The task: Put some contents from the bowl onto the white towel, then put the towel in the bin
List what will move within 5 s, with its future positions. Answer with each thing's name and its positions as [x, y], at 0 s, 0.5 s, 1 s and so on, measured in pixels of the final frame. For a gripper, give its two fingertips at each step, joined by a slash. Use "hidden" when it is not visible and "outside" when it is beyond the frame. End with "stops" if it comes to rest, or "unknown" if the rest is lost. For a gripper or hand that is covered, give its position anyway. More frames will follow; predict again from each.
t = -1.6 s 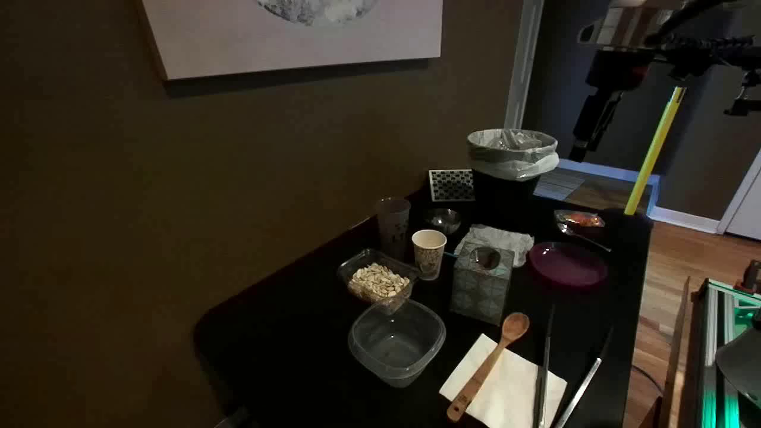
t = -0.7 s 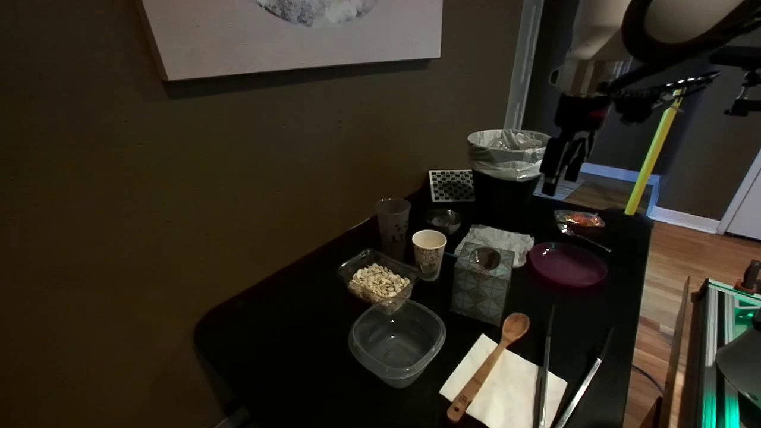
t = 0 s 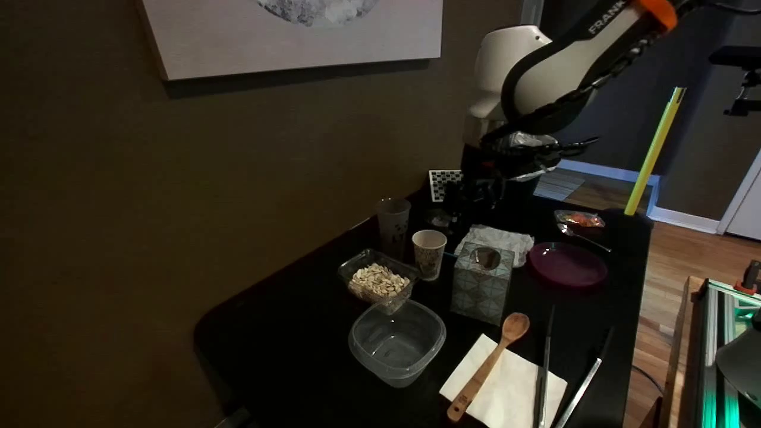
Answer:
pinch of pale nuts: [367, 284] [367, 284] [367, 284] [367, 284] [367, 284] [367, 284] [367, 284] [367, 284] [365, 286] [363, 280] [359, 257]
gripper: [484, 220]/[457, 231] [445, 229]/[418, 240] [446, 228]/[418, 239] [439, 237]/[404, 242] [421, 257]/[386, 259] [399, 270]/[365, 270] [390, 274]/[357, 274] [378, 280]/[359, 279] [367, 280]/[366, 280] [366, 278]/[365, 278] [358, 258]/[356, 258]

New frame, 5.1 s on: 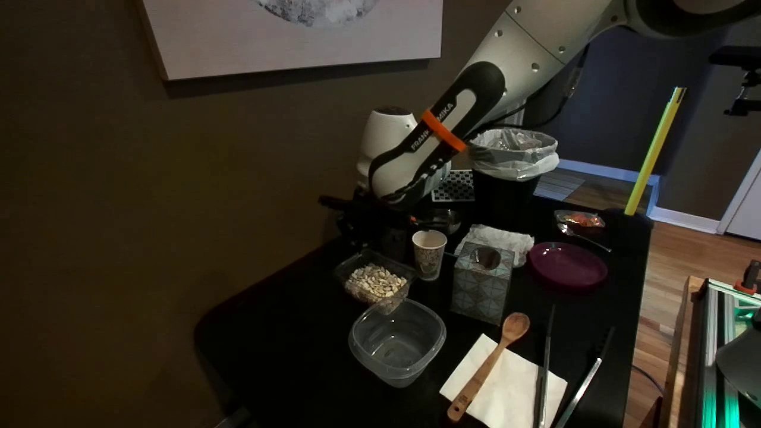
pinch of pale nuts: [358, 248] [394, 221] [420, 202] [426, 197] [442, 197] [471, 197] [488, 203] [494, 207] [509, 217] [514, 226] [506, 234]
gripper: [358, 251]/[356, 251] [389, 221]/[387, 221] [425, 194]/[423, 195] [423, 197]/[421, 197] [435, 190]/[433, 190] [467, 194]/[466, 194] [484, 204]/[483, 205] [487, 206]/[487, 207] [507, 217]/[507, 218] [512, 226]/[512, 226] [505, 233]/[504, 235]

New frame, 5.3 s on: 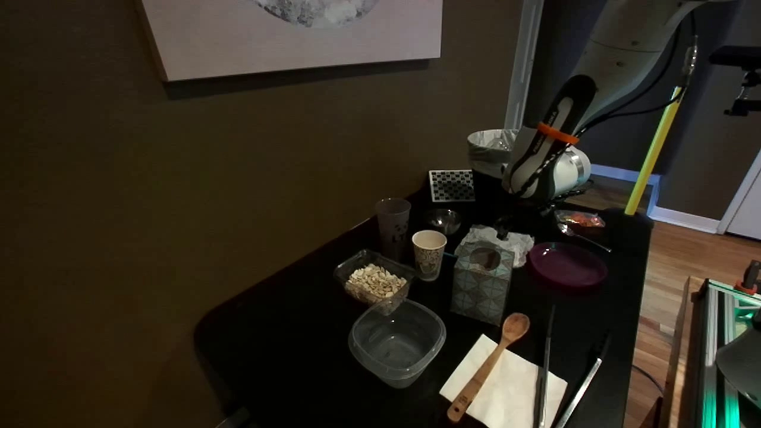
gripper: [502, 236]/[500, 238] [502, 230]/[490, 239] [502, 228]/[487, 238] [494, 232]/[489, 236] [484, 223]/[475, 229] [464, 196]/[445, 203] [451, 199]/[429, 205] [447, 208]/[421, 216] [441, 219]/[414, 227] [432, 245]/[401, 253] [424, 258]/[393, 265]

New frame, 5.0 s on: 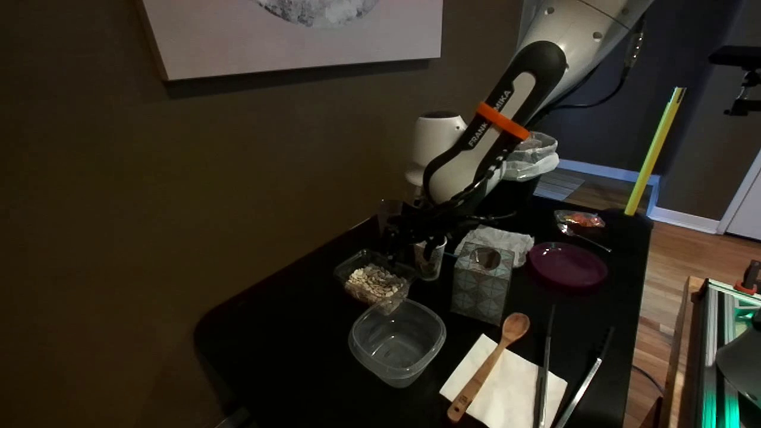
pinch of pale nuts: [373, 284] [373, 284] [373, 284] [373, 285] [372, 285] [368, 275] [382, 259] [425, 234] [468, 210] [490, 199] [499, 200]
gripper: [424, 258]/[393, 265] [409, 259]/[377, 265] [400, 269]/[368, 275] [390, 279]/[367, 283] [377, 280]/[372, 281] [373, 274]/[369, 275] [369, 259]/[366, 260] [402, 232]/[399, 233] [467, 204]/[466, 205] [496, 192]/[495, 193] [506, 193]/[505, 194]

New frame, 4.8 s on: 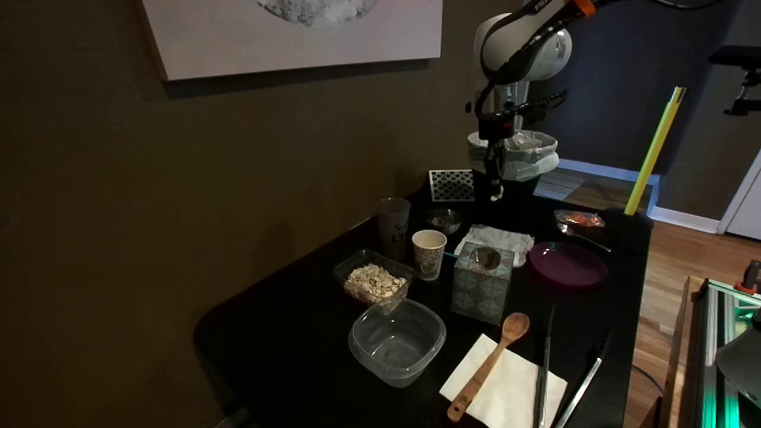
pinch of pale nuts: [495, 197] [506, 204] [516, 212] [514, 223] [510, 234] [502, 242] stops
gripper: [497, 192]/[497, 193] [518, 196]/[518, 198] [519, 205]/[518, 207] [517, 218]/[516, 219] [510, 231]/[509, 232] [503, 238]/[501, 241] [504, 232]/[495, 242] [507, 229]/[499, 239] [508, 228]/[499, 237] [533, 220]/[518, 232] [543, 224]/[526, 235]

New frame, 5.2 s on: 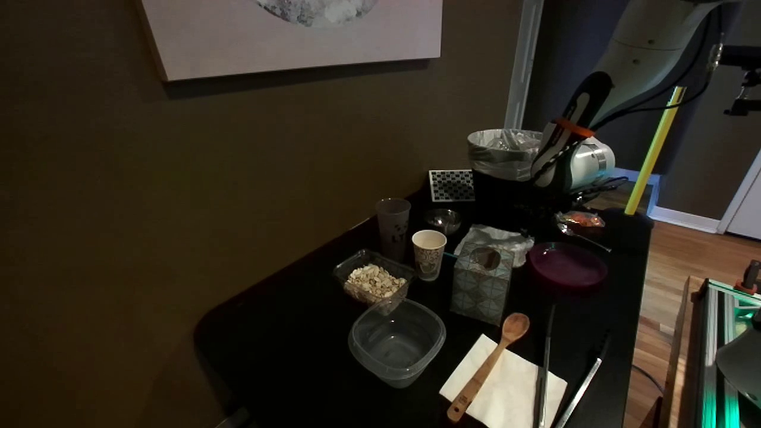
gripper: [544, 226]/[525, 236] [538, 232]/[518, 241] [536, 235]/[516, 243] [528, 238]/[518, 242] [514, 234]/[514, 235] [497, 231]/[497, 231] [485, 241]/[484, 241] [484, 248]/[479, 250] [491, 247]/[476, 255] [489, 251]/[481, 256] [484, 252]/[483, 253]

